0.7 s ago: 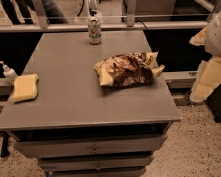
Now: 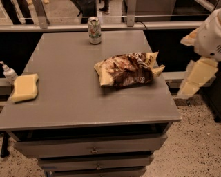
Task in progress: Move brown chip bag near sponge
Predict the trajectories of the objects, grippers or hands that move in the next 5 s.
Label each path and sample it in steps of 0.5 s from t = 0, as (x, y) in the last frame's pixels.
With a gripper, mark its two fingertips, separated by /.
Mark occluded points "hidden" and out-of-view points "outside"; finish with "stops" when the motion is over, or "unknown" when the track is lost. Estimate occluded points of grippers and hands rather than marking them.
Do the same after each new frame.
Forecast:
brown chip bag: (127, 70) (127, 70) (127, 70) (126, 70) (123, 71) (119, 67) (116, 64) (117, 56) (111, 53) (97, 51) (79, 47)
robot gripper: (181, 96)/(182, 41) (153, 87)/(159, 41) (133, 81)/(142, 44) (121, 77)/(130, 50) (116, 73)/(123, 56) (113, 68)/(119, 54) (110, 62)/(115, 53) (110, 53)/(114, 45) (104, 50)/(109, 43) (91, 48)/(96, 41) (74, 43)/(80, 36)

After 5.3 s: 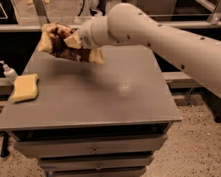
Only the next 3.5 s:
brown chip bag: (69, 44) (56, 46) (45, 52) (44, 58) (43, 61) (43, 62) (43, 62) (41, 60)
robot gripper: (65, 40)/(70, 34) (52, 43)/(58, 36) (41, 48)/(47, 41) (39, 55)/(44, 48) (34, 62)/(45, 50) (29, 69)/(47, 50) (29, 72)/(54, 47) (60, 73)/(86, 42)

